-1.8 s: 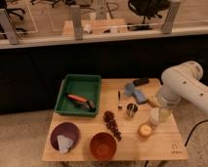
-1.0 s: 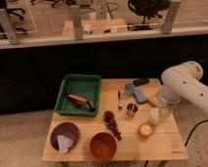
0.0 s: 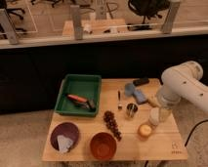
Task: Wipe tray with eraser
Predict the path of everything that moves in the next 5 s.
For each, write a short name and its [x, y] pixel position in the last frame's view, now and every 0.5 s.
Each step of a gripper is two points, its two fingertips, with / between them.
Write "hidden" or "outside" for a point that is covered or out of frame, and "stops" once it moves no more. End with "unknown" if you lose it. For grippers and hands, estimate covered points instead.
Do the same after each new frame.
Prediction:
robot's right gripper: [161, 121]/[155, 97] [161, 121]/[155, 97] [154, 108]/[148, 86] [145, 91]/[141, 71] [143, 87]/[140, 68] [145, 84]/[142, 66] [149, 79]/[145, 61] [148, 81]/[143, 65] [147, 82]/[143, 65] [147, 82]/[143, 65] [150, 85]/[145, 69]

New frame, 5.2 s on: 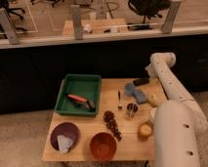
robot's right gripper: [151, 86]/[146, 70] [151, 88]/[147, 72] [150, 90]/[145, 74] [148, 90]/[144, 75] [148, 91]/[143, 75] [147, 91]/[142, 76] [146, 90]/[142, 78] [146, 89]/[142, 79] [146, 89]/[142, 79] [146, 86]/[143, 76] [146, 86]/[143, 75]

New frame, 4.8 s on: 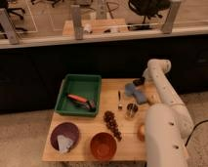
black eraser: [141, 82] [141, 82] [141, 82] [140, 82] [141, 81] [144, 79] [139, 78] [126, 78] [118, 79] [112, 80] [103, 81]
robot's right gripper: [146, 86]/[143, 75] [145, 87]/[143, 76] [145, 88]/[142, 77] [144, 85]/[143, 80] [145, 84]/[144, 80] [149, 81]/[148, 77] [147, 80]/[146, 76] [132, 79]/[131, 75] [119, 80]/[117, 75] [115, 81]/[114, 76] [113, 80]/[111, 76]

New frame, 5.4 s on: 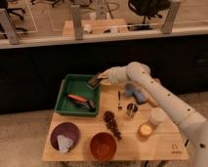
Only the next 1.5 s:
black eraser: [95, 81] [85, 84] [83, 87] [81, 88]
robot's right gripper: [101, 80]/[99, 76] [91, 83]/[88, 79] [87, 86]/[84, 83] [84, 87]/[81, 83]

